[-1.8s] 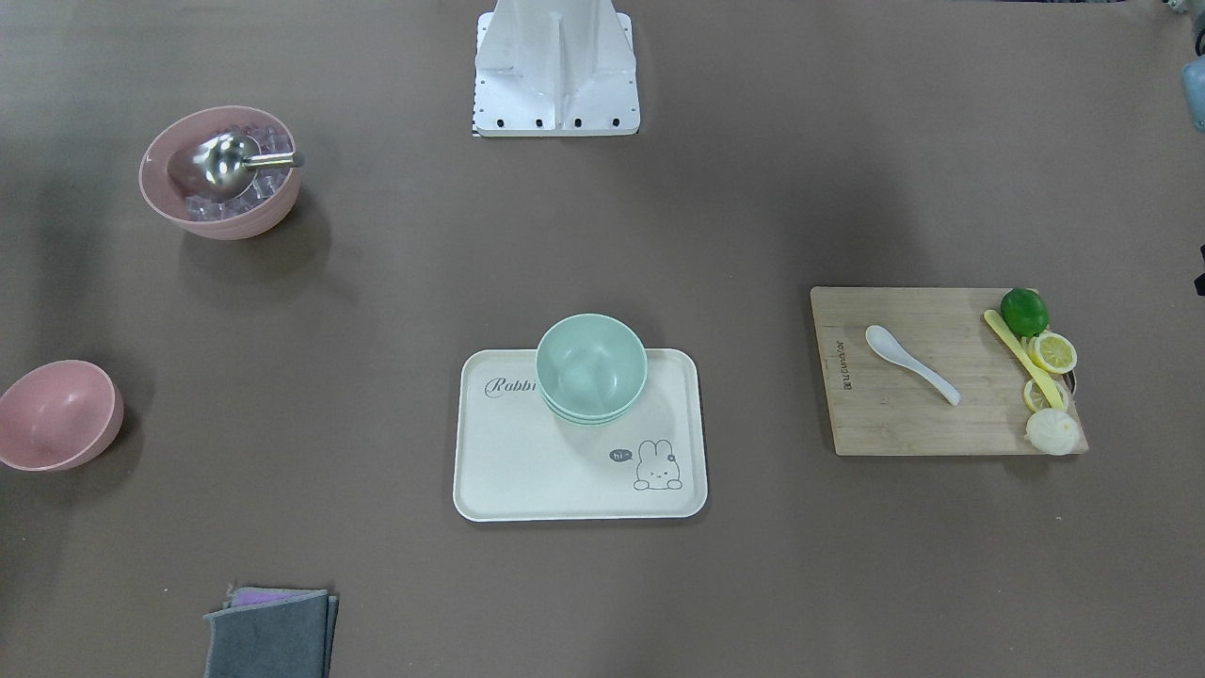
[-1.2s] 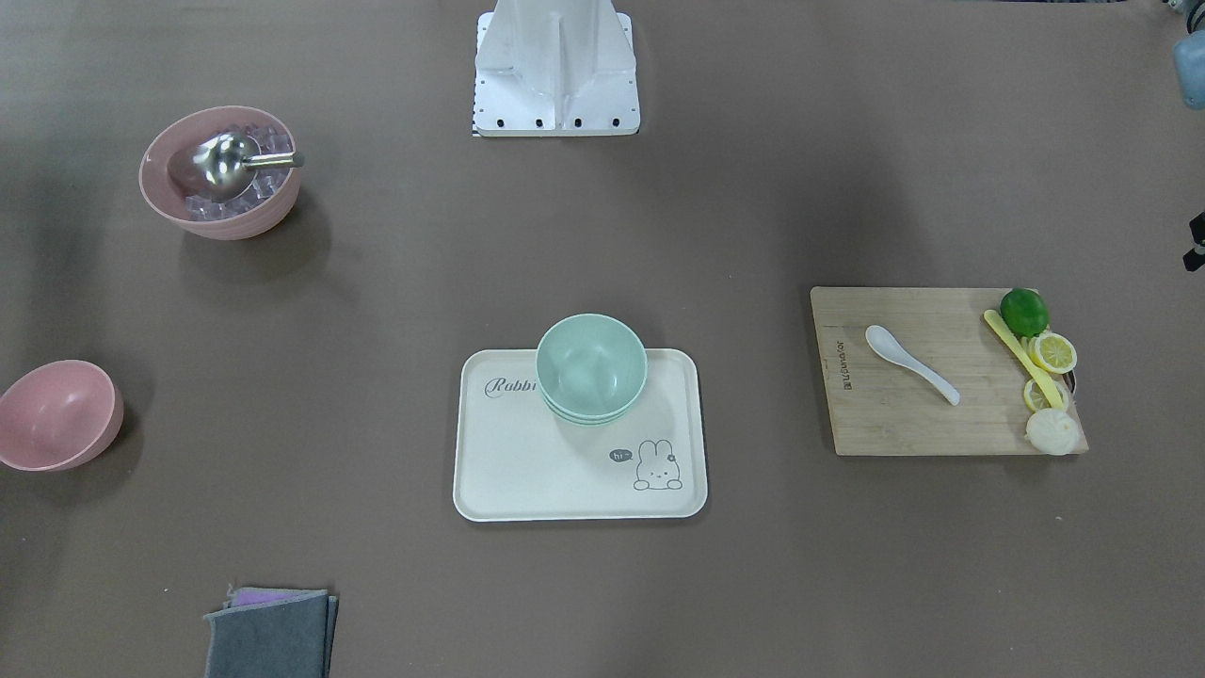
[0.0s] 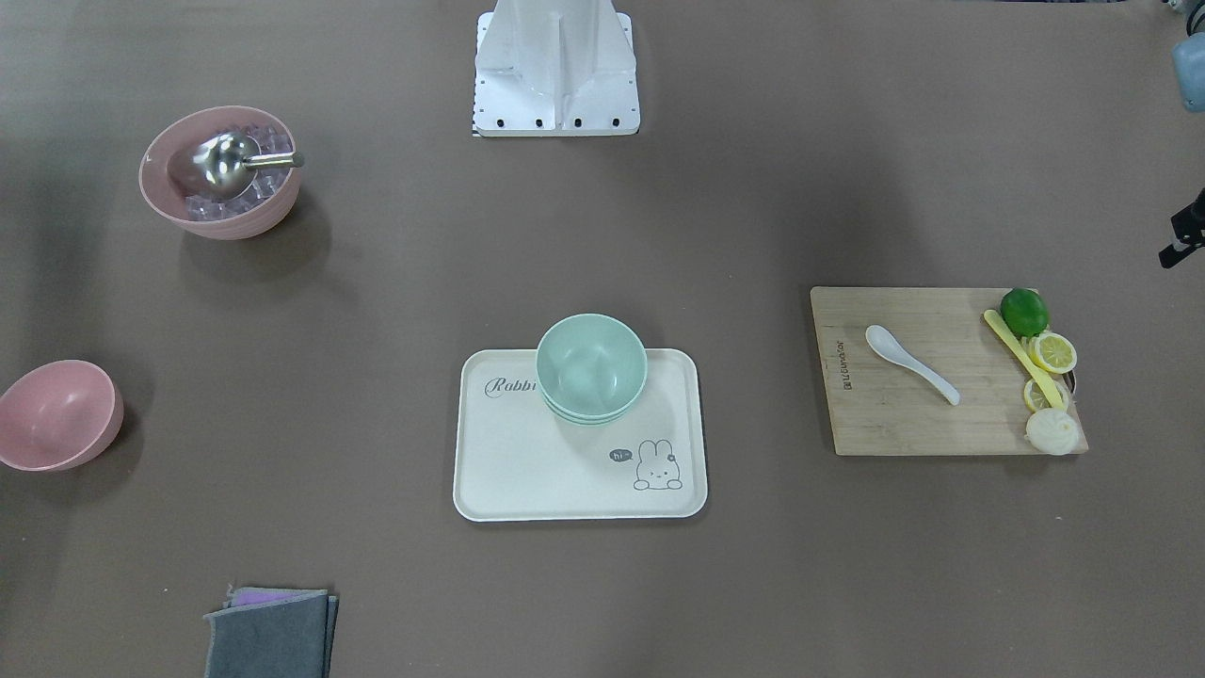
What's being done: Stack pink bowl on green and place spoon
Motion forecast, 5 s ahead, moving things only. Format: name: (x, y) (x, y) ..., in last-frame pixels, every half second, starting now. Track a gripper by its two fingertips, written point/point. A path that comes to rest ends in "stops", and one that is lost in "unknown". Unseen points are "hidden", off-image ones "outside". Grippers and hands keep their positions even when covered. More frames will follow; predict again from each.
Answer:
small pink bowl: (58, 416) (58, 416) (58, 416) (58, 416) (58, 416) (58, 416) (58, 416) (59, 416) (60, 416) (151, 409) (275, 399)
robot's left gripper: outside/(1167, 263) outside/(1167, 261) outside/(1166, 264) outside/(1165, 264) outside/(1166, 264) outside/(1172, 267) outside/(1172, 269) outside/(1171, 271) outside/(1171, 272) outside/(1165, 275) (1128, 312)/(1058, 305)
robot's right gripper: outside outside outside outside outside outside (11, 378)/outside (52, 390)/outside (44, 398)/(1, 402) (31, 410)/(27, 410) (192, 409)/(188, 410)

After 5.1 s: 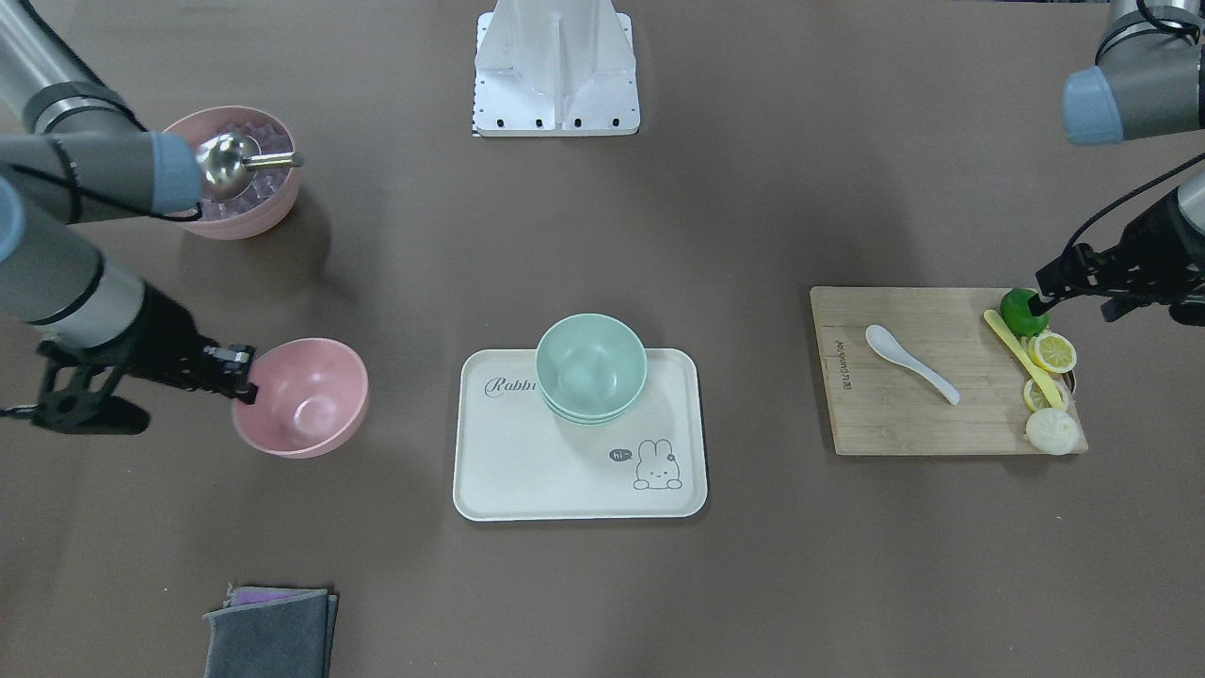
small pink bowl: (301, 397) (442, 357) (573, 321) (586, 334) (599, 347) (601, 355) (596, 359) stops
white spoon: (909, 362) (909, 362) (909, 362) (909, 362) (909, 362) (908, 362) (905, 362) (866, 363) (766, 366) (705, 368) (660, 370)
robot's left gripper: (1107, 315)/(1039, 309) (1066, 332)/(999, 328) (1022, 341)/(955, 340) (1002, 345)/(937, 347) (973, 346)/(914, 360) (947, 358)/(896, 375) (919, 366)/(904, 372) (868, 376)/(865, 377) (752, 378)/(748, 379) (638, 364)/(633, 365) (639, 364)/(604, 368)
robot's right gripper: (250, 399)/(246, 399) (450, 337)/(446, 337) (522, 320)/(518, 320) (540, 326)/(536, 326) (553, 343)/(550, 343) (569, 342)/(537, 338) (579, 332)/(507, 323) (510, 333)/(439, 326) (346, 327)/(273, 338) (161, 324)/(85, 342) (135, 319)/(58, 337)

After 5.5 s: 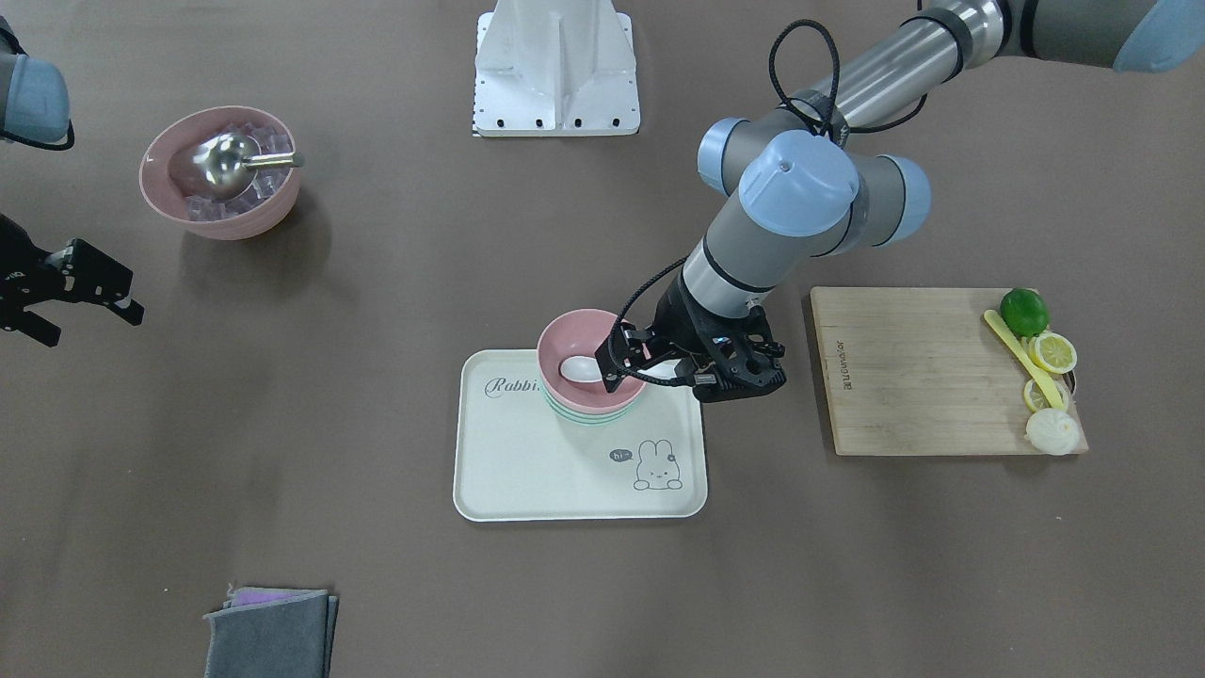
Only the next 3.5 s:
robot's left gripper: (680, 376)/(614, 382) (783, 407)/(716, 407) (1027, 412)/(956, 402) (1191, 360)/(1119, 346) outside outside stops
robot's right gripper: (143, 319)/(66, 339) (147, 318)/(69, 338) (27, 329)/outside outside outside outside stops

